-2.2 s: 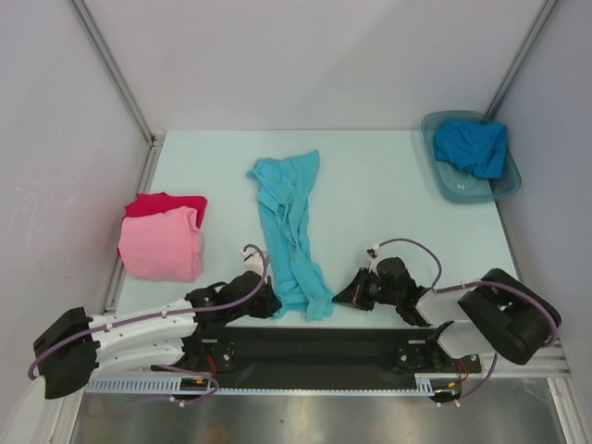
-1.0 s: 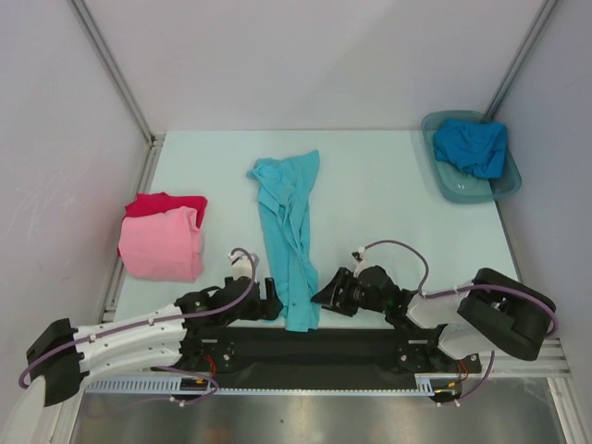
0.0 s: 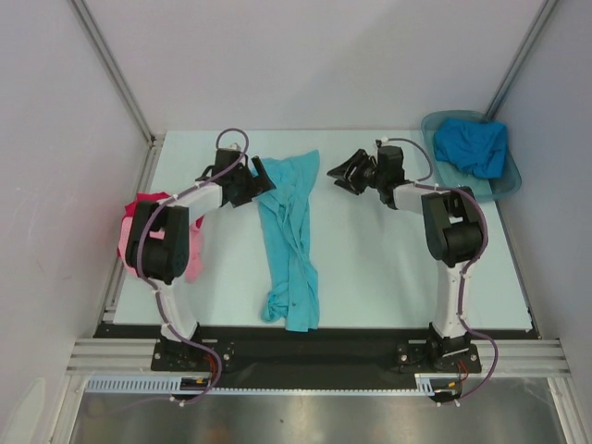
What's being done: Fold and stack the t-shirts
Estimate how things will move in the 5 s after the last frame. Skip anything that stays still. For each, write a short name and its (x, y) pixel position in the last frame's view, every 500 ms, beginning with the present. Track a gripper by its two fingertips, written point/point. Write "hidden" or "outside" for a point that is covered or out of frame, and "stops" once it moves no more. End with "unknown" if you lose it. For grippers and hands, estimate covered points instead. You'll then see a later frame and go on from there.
turquoise t-shirt: (290, 233) (290, 233) (295, 227) (301, 221) (307, 215) (312, 209) stops
robot's left gripper: (252, 199)/(274, 187) (250, 188)/(270, 176) (259, 185)/(268, 179) (270, 179)/(275, 176) (284, 159)/(290, 156) (283, 164)/(296, 159) (281, 162)/(294, 156) (281, 193)/(295, 187) (284, 249)/(300, 248) (277, 283)/(292, 286) (272, 287)/(285, 290)
robot's right gripper: (329, 174)/(335, 182) (313, 170)/(317, 176) (303, 179)/(304, 180) (310, 177)/(310, 177) (334, 147)/(334, 147) (334, 146)/(341, 158) (331, 138)/(340, 150) (334, 165)/(348, 176) (329, 227)/(343, 234) (318, 241)/(328, 244) (312, 238)/(321, 241)

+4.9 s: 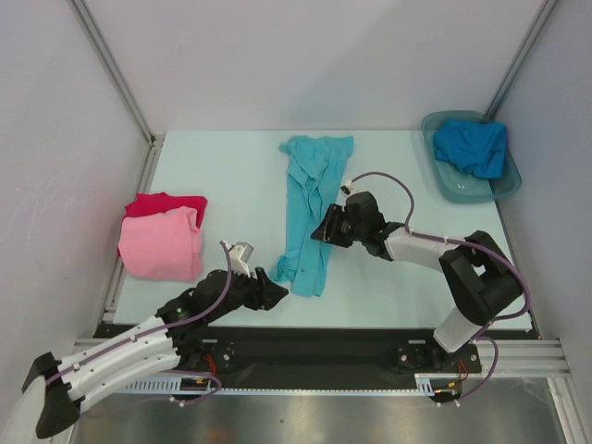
robot's right gripper: (312, 237)/(322, 239) (315, 243)/(315, 243) (301, 229)/(301, 229) (307, 233)/(312, 234) (312, 210)/(318, 211) (315, 213)/(319, 214) (318, 216)/(323, 218) (323, 218)/(327, 219) (320, 220)/(325, 221) (318, 230)/(322, 231) (319, 231)/(319, 231)

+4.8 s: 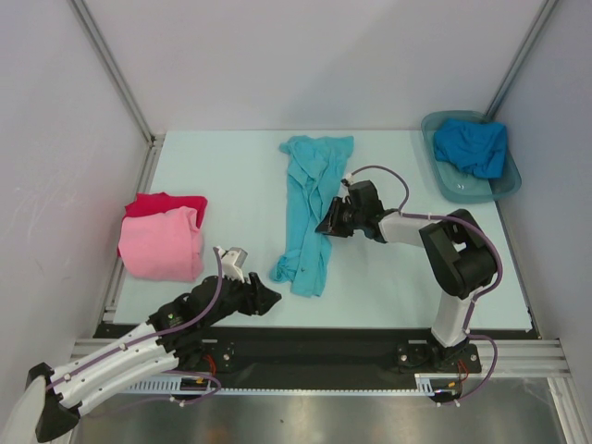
robot's right gripper: (317, 230)/(321, 231) (319, 231)/(319, 231) (320, 228)/(320, 228) (318, 224)/(318, 224) (316, 226)/(324, 228) (316, 223)/(324, 225) (313, 226)/(320, 228) (307, 214)/(313, 216) (308, 217)/(314, 219) (311, 214)/(316, 216) (310, 208)/(315, 209)

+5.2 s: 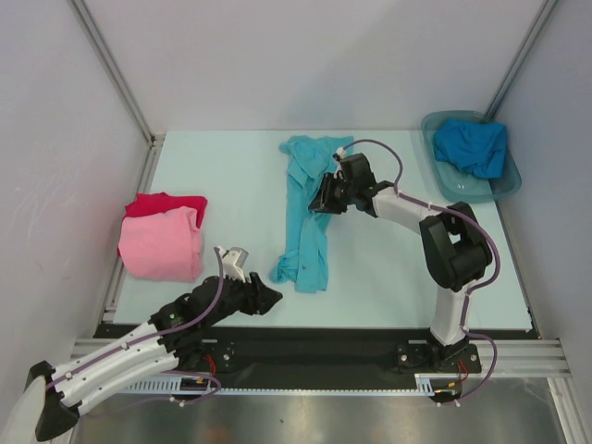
robot's right gripper: (310, 209)/(315, 210) (310, 212)/(315, 213) (311, 214)/(313, 215) (310, 215)/(310, 215) (290, 216)/(290, 216) (280, 226)/(294, 229) (288, 200)/(302, 204) (321, 236)/(334, 240) (324, 227)/(335, 232) (323, 213)/(331, 218) (328, 217)/(328, 217)

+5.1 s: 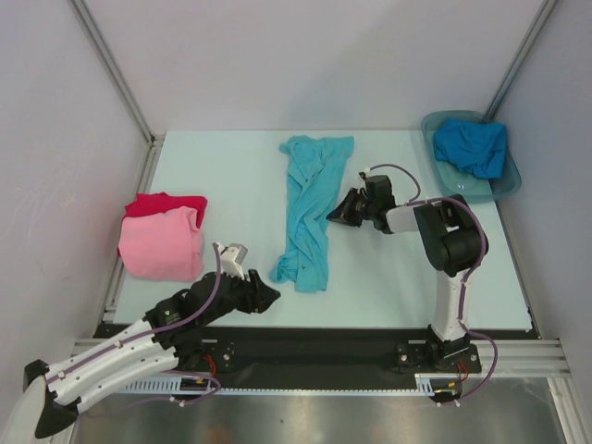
turquoise t-shirt: (311, 207) (320, 206) (325, 206) stops
robot's left gripper: (266, 290)/(279, 293) (265, 289)/(278, 292) (266, 290)/(278, 293) (268, 289)/(281, 292) (269, 288)/(282, 291) (273, 289)/(289, 292) (275, 284)/(294, 288) (264, 260)/(285, 261) (284, 264)/(300, 264) (295, 266)/(304, 266) (304, 281)/(306, 281)
robot's right gripper: (329, 217)/(329, 217) (348, 217)/(348, 217) (350, 214)/(355, 217) (351, 219)/(358, 223) (347, 242)/(352, 245) (342, 254)/(348, 256) (345, 265)/(351, 268) (342, 269)/(347, 272) (335, 269)/(340, 271) (331, 268)/(336, 270) (335, 269)/(335, 269)

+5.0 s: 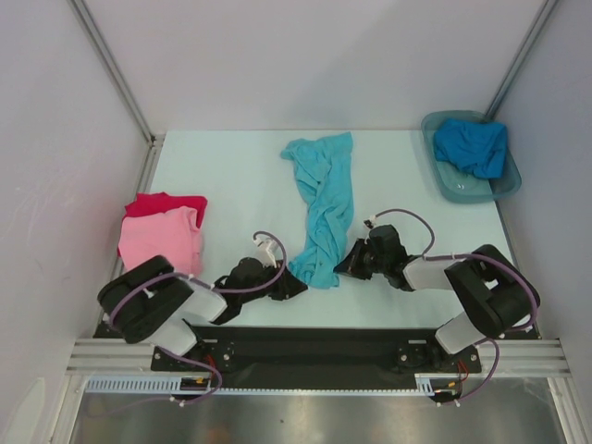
turquoise t-shirt: (325, 207) (326, 208) (326, 212) (327, 217) (329, 223) (330, 228) stops
robot's left gripper: (305, 285)/(307, 285) (304, 290)/(306, 291) (303, 303)/(306, 304) (302, 304)/(305, 305) (302, 301)/(304, 302) (301, 300)/(303, 301) (295, 304)/(298, 304) (300, 304)/(303, 305) (297, 298)/(300, 298) (300, 301)/(303, 302) (302, 300)/(305, 301)
robot's right gripper: (336, 269)/(336, 269) (347, 265)/(347, 265) (341, 275)/(341, 275) (350, 285)/(350, 285) (357, 294)/(357, 294) (350, 292)/(364, 299) (349, 282)/(363, 289) (351, 279)/(364, 286) (351, 278)/(364, 285) (348, 281)/(360, 287) (337, 285)/(350, 289)

